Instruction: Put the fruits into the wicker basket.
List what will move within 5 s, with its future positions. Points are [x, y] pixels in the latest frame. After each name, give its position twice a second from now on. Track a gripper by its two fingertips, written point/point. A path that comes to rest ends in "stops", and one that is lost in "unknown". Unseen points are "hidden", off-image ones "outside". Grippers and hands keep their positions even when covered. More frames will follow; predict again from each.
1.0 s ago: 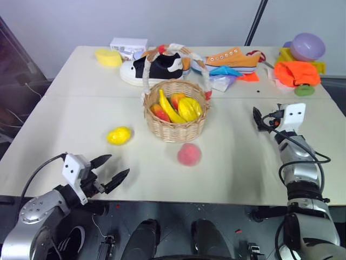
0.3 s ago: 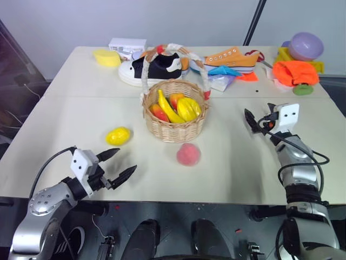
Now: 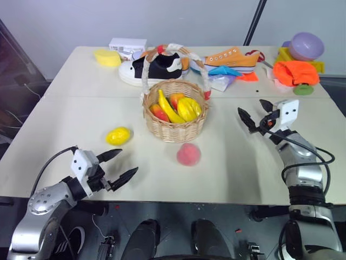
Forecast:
pink peach: [189, 154] [189, 154] [189, 154] [189, 154] [194, 151] [169, 87] [176, 115] stops
yellow lemon: [118, 135] [118, 135] [118, 135] [118, 135] [118, 135] [118, 135] [118, 135] [118, 135] [119, 136] [117, 136] [155, 84]
left gripper: [122, 149]/[138, 167] [121, 152]/[134, 174] [121, 154]/[131, 180] [124, 155]/[135, 180] [126, 155]/[137, 180] [110, 127]/[129, 145] [98, 122]/[119, 137] [102, 121]/[122, 131] [116, 128]/[131, 139] [112, 129]/[129, 138] [147, 77]/[168, 83]
right gripper: [238, 107]/[259, 99] [212, 154]/[217, 129] [177, 164]/[182, 139] [182, 166]/[185, 142] [185, 158]/[190, 140] [158, 93]/[174, 73] [172, 114]/[183, 90] [200, 162]/[203, 133] [195, 157]/[200, 128] [194, 149]/[202, 121] [202, 114]/[217, 95]

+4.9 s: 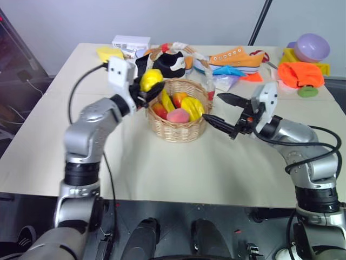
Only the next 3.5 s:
pink peach: [178, 118] [174, 116] [173, 118] [172, 116] [229, 106] [266, 112] [275, 119] [274, 118]
yellow lemon: [151, 81] [167, 100] [168, 104] [167, 103] [230, 92] [270, 98] [280, 105] [279, 105]
wicker basket: [176, 103] [176, 103] [176, 103] [174, 101] [238, 92] [277, 99] [287, 106] [285, 106]
left gripper: [144, 76]/[165, 82] [162, 78]/[183, 90] [96, 124]/[113, 140] [95, 125]/[113, 142] [137, 124]/[150, 145] [158, 123]/[167, 146] [151, 122]/[162, 142] [137, 118]/[151, 134]
right gripper: [202, 114]/[217, 95] [200, 113]/[216, 94] [197, 94]/[217, 81] [200, 90]/[206, 88] [269, 88]/[276, 86] [308, 99]/[317, 100] [305, 106]/[336, 106] [271, 106]/[312, 103]

